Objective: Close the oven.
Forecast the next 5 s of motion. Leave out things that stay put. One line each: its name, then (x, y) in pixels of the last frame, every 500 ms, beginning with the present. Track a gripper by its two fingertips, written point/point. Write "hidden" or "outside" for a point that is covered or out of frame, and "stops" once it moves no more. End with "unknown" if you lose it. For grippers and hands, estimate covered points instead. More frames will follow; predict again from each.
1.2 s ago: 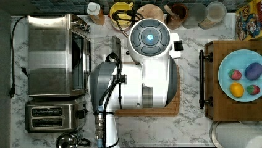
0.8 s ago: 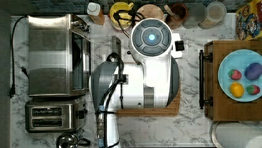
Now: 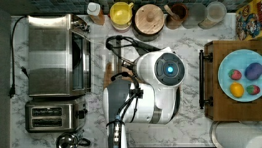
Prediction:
glass toaster oven door: (104, 65) (104, 65) (104, 65) (104, 65) (104, 65) (104, 65) (104, 65) (104, 65) (102, 64) (98, 63) (87, 64)
gripper: (138, 68)/(134, 67) (130, 75)/(127, 75) (130, 76)/(127, 75) (135, 70)/(132, 69) (130, 68)/(127, 68) (124, 70)/(121, 70) (122, 70)/(120, 70) (122, 70)/(120, 69) (118, 69)/(116, 68) (109, 65)/(106, 66) (88, 64)/(84, 65)

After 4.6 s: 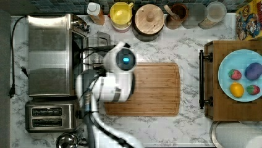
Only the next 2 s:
glass toaster oven door: (97, 63) (85, 64) (77, 64) stops
gripper: (106, 65)/(103, 65) (82, 65)/(78, 65) (71, 67)/(67, 67) (71, 67)/(67, 67) (68, 64)/(64, 64)

